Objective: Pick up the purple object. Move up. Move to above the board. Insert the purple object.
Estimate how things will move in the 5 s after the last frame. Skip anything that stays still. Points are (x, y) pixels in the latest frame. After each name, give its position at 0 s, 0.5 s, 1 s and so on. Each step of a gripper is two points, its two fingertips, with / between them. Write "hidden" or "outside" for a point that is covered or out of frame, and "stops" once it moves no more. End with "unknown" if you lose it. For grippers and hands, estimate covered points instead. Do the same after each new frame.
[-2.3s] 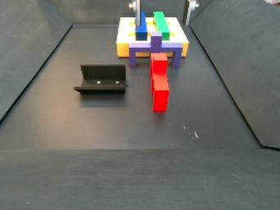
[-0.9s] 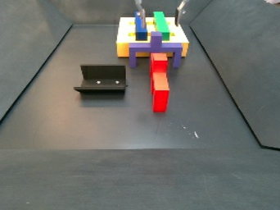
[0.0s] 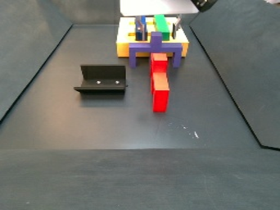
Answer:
purple three-legged block: (156, 50) (159, 49) (161, 50) (163, 50) (161, 48) (164, 25) hidden hidden hidden hidden hidden
gripper: (144, 39)/(172, 37) (149, 42)/(167, 41) (154, 42)/(167, 41) (155, 43)/(168, 42) (155, 41)/(167, 40) (155, 23)/(169, 22) outside outside outside outside outside

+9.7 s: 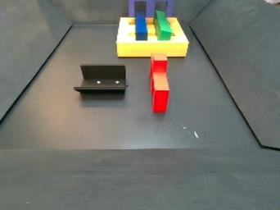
purple three-legged block: (151, 2) (147, 2) (150, 2) (152, 2) (152, 2) (152, 2) (151, 3) (151, 6) (150, 9) (150, 11) (150, 14)
gripper: outside outside outside outside outside outside outside outside (144, 1)/(154, 0) (144, 1)/(154, 1) (144, 8)/(154, 8)

